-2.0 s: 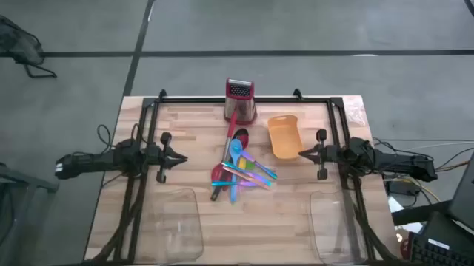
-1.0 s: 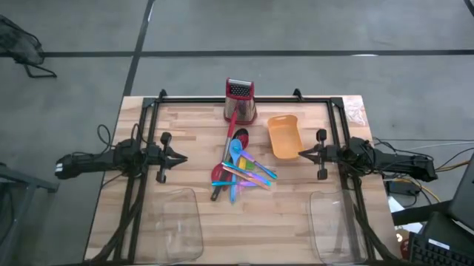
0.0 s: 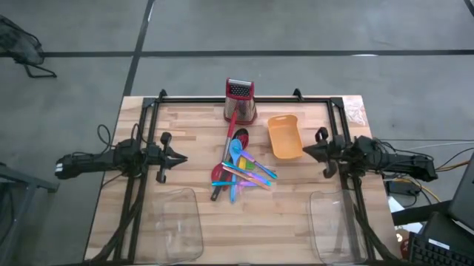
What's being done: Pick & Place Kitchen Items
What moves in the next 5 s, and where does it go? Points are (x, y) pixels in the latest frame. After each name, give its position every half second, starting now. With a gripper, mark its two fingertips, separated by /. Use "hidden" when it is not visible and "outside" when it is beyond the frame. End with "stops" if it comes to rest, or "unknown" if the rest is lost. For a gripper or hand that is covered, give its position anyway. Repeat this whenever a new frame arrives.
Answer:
robot's right gripper: (303, 149)/(303, 149) (289, 153)/(289, 152) (263, 160)/(265, 152) (253, 164)/(257, 156) (255, 166)/(258, 157) (254, 165)/(257, 158) (254, 165)/(256, 158) (253, 167)/(256, 158) (253, 165)/(255, 160) stops

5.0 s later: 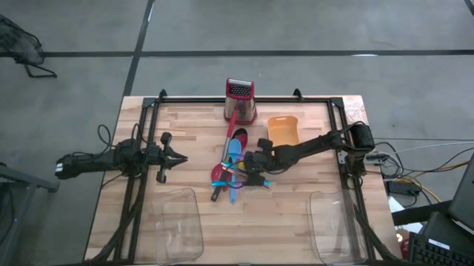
iridescent knife with purple handle: (258, 162) (256, 157) (267, 146) (279, 135) (285, 129) (285, 132) stops
robot's right gripper: (251, 162)/(252, 160) (253, 159)/(253, 157) (264, 147)/(265, 145) (281, 132)/(282, 130) (283, 129)/(285, 128) (283, 133)/(285, 132) (284, 135)/(285, 134) (282, 135)/(282, 134) (257, 157)/(259, 153) (247, 171)/(250, 163) (242, 173)/(244, 166)

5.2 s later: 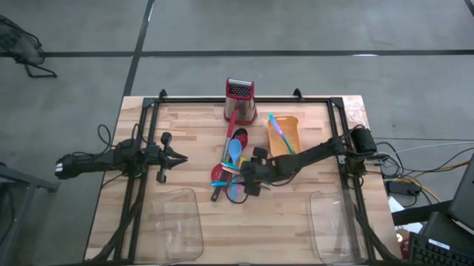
iridescent knife with blue handle: (247, 172) (247, 173) (247, 173) (247, 172) (247, 172) (247, 170) (252, 163) (265, 148) (276, 134) (280, 130) (281, 132)
robot's right gripper: (244, 173)/(246, 166) (244, 175)/(246, 168) (243, 173)/(245, 168) (244, 172)/(245, 170) (244, 171)/(245, 169) (244, 170)/(244, 168) (244, 165)/(245, 163) (262, 147)/(263, 145) (274, 132)/(276, 130) (279, 127)/(281, 126) (278, 129)/(280, 128)

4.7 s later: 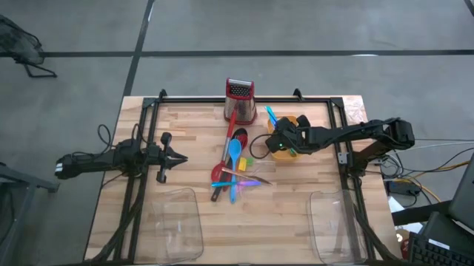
robot's right gripper: (278, 127)/(280, 126) (279, 130)/(281, 128) (278, 132)/(281, 130) (278, 132)/(282, 130) (274, 133)/(279, 129) (254, 152)/(258, 145) (241, 174)/(243, 166) (237, 179)/(238, 169) (239, 177)/(240, 168) (241, 175)/(242, 169) (241, 173)/(241, 171)

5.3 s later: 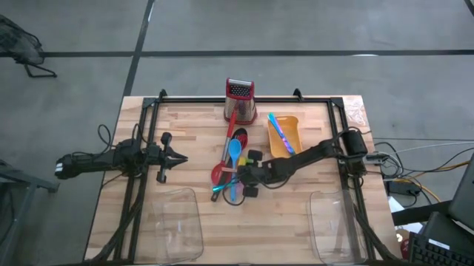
copper knife: (247, 174) (247, 167) (258, 154) (267, 145) (275, 136) (278, 136) stops
iridescent knife with purple blade: (236, 181) (245, 191) (245, 190) (242, 192) (239, 193) stops
robot's right gripper: (241, 173)/(241, 171) (241, 166)/(242, 164) (253, 152)/(254, 150) (263, 136)/(265, 135) (271, 130)/(272, 129) (275, 132)/(276, 130) (277, 131)/(277, 131) (275, 130)/(275, 130) (272, 129)/(272, 129) (254, 152)/(254, 152) (249, 181)/(248, 179)

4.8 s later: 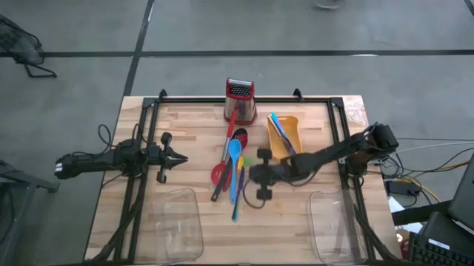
iridescent knife with purple blade: (238, 194) (238, 194) (238, 193) (238, 193) (235, 191) (231, 186) (231, 182) (232, 178) (231, 176) stops

